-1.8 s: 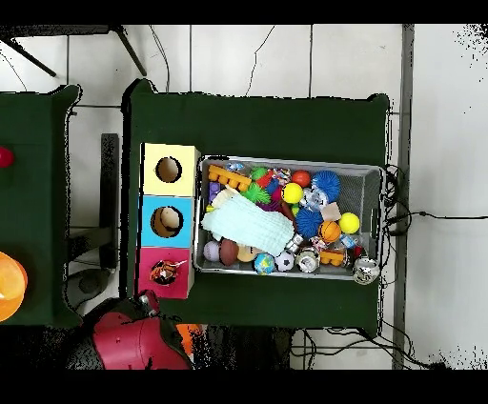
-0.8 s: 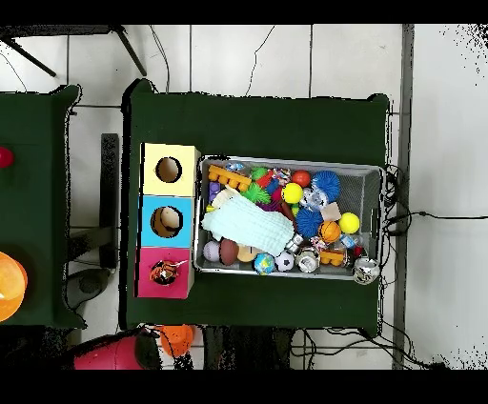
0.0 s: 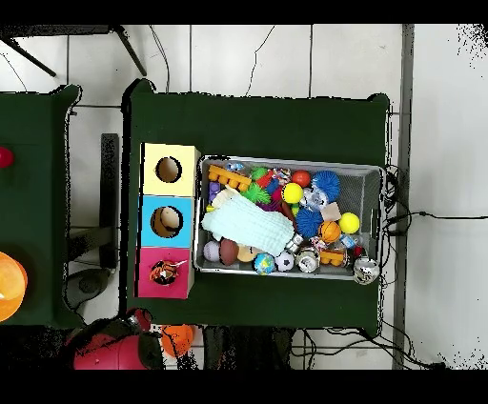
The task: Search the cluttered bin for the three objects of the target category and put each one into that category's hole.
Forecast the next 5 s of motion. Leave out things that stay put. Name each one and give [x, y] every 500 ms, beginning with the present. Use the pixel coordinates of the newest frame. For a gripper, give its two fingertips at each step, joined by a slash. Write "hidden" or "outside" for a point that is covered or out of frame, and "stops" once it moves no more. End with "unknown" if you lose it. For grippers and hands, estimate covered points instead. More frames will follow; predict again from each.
robot gripper: [134, 312]/[149, 319] [145, 305]/[160, 312] [154, 300]/[168, 306] [155, 299]/[170, 306] [152, 303]/[166, 310] [147, 305]/[162, 312] [145, 303]/[160, 309] [145, 297]/[159, 304] stops

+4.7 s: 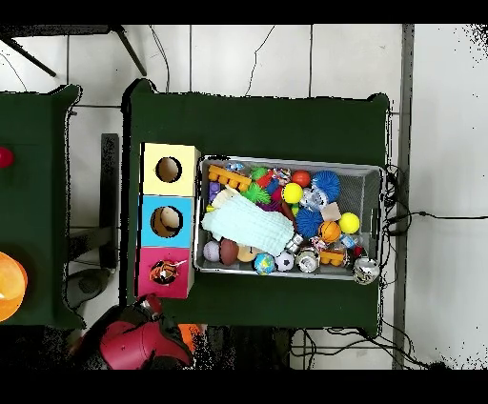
robot gripper: [146, 296]/[160, 303] [144, 294]/[159, 301] [142, 297]/[157, 304] [141, 301]/[156, 309] [140, 301]/[154, 309] [138, 293]/[153, 301] [145, 281]/[159, 290] [154, 274]/[167, 282] [157, 272]/[170, 280] stops

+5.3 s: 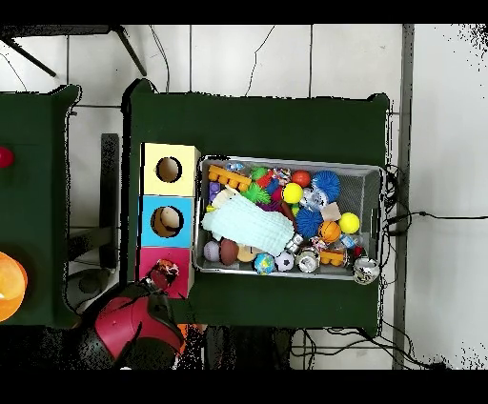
robot gripper: [158, 269]/[171, 277] [160, 271]/[173, 279] [161, 271]/[174, 280] [158, 270]/[171, 279] [180, 259]/[193, 268] [213, 248]/[227, 256] [254, 247]/[271, 255] [261, 247]/[281, 255] [253, 245]/[276, 255] [252, 244]/[274, 254] [253, 241]/[275, 252]

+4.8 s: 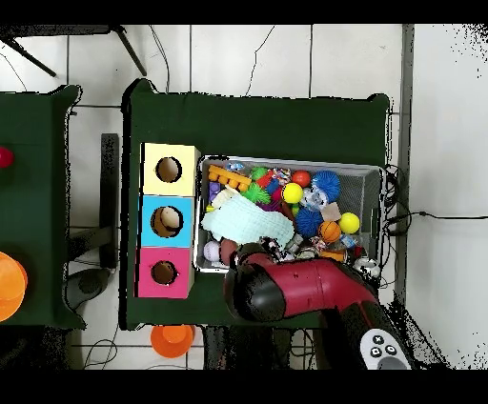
light blue cloth: [249, 225] [249, 225] [249, 225] [249, 225] [249, 224] [248, 222] [246, 220] [246, 219] [252, 218] stops
brown toy football: [229, 252] [229, 252] [229, 252] [229, 251] [227, 251] [222, 249] stops
robot gripper: [253, 242]/[276, 252] [251, 240]/[274, 252] [251, 241]/[274, 252] [251, 241]/[273, 253] [248, 239]/[271, 250] [246, 235]/[269, 247] [243, 233]/[266, 244] [248, 233]/[262, 240] [261, 234]/[271, 240] [286, 237]/[296, 242] [314, 239]/[324, 245]

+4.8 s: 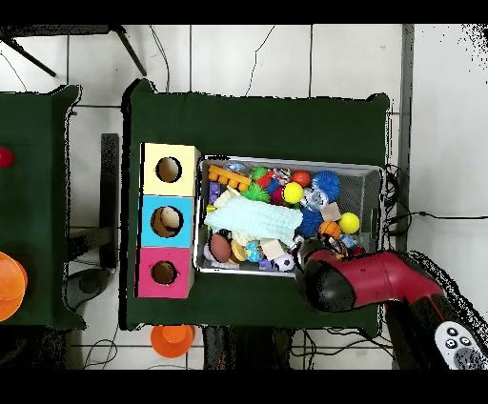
light blue cloth: [255, 220] [255, 220] [255, 220] [255, 220] [253, 220] [248, 220] [244, 220] [248, 220] [264, 221] [281, 223] [285, 224]
robot gripper: [307, 239]/[317, 245] [318, 238]/[330, 244] [285, 229]/[305, 238] [270, 226]/[291, 236] [256, 227]/[277, 237] [249, 230]/[265, 238] [250, 231]/[260, 237] [258, 231]/[266, 236] [285, 231]/[293, 236] [312, 234]/[320, 239] [319, 234]/[326, 239]

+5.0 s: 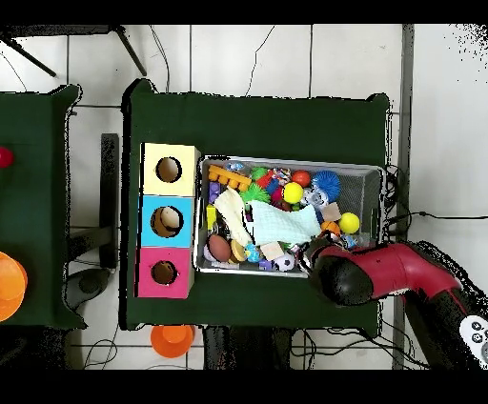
light blue cloth: [285, 224] [285, 222] [288, 220] [293, 218] [301, 216] [311, 217] [319, 216] [320, 212] stops
robot gripper: [319, 234]/[326, 239] [319, 225]/[327, 229] [323, 220]/[331, 225] [330, 216]/[337, 221] [338, 215]/[345, 220] [345, 211]/[353, 216] [353, 207]/[361, 211] [352, 201]/[360, 205] [353, 200]/[362, 205] [353, 199]/[368, 211] [352, 198]/[370, 213]

